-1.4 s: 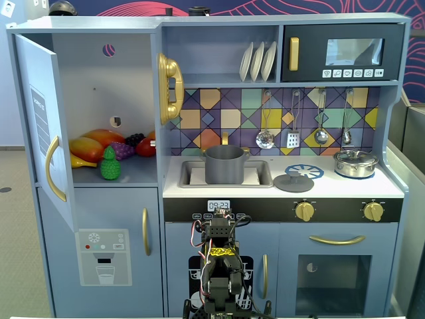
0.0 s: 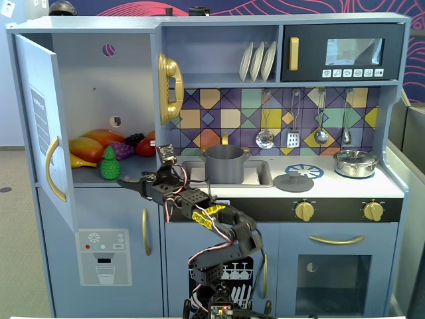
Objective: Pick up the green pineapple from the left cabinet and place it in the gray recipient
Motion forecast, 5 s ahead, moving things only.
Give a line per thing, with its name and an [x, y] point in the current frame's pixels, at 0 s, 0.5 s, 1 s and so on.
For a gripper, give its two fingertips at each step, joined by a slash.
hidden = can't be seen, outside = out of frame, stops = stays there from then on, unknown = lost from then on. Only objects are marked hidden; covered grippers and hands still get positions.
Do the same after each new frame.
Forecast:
green toy pineapple: [110, 165] [110, 165] [108, 165] [110, 153] hidden hidden hidden hidden [220, 161] stops
black robot gripper: [118, 181]/[142, 173] [104, 175]/[131, 166] [90, 172]/[119, 164] [96, 159]/[120, 151] [128, 148]/[150, 141] [176, 140]/[195, 138] [216, 136]/[236, 138] [213, 143]/[237, 146] [214, 203]/[228, 203] [217, 211]/[227, 211] [220, 219]/[226, 219]

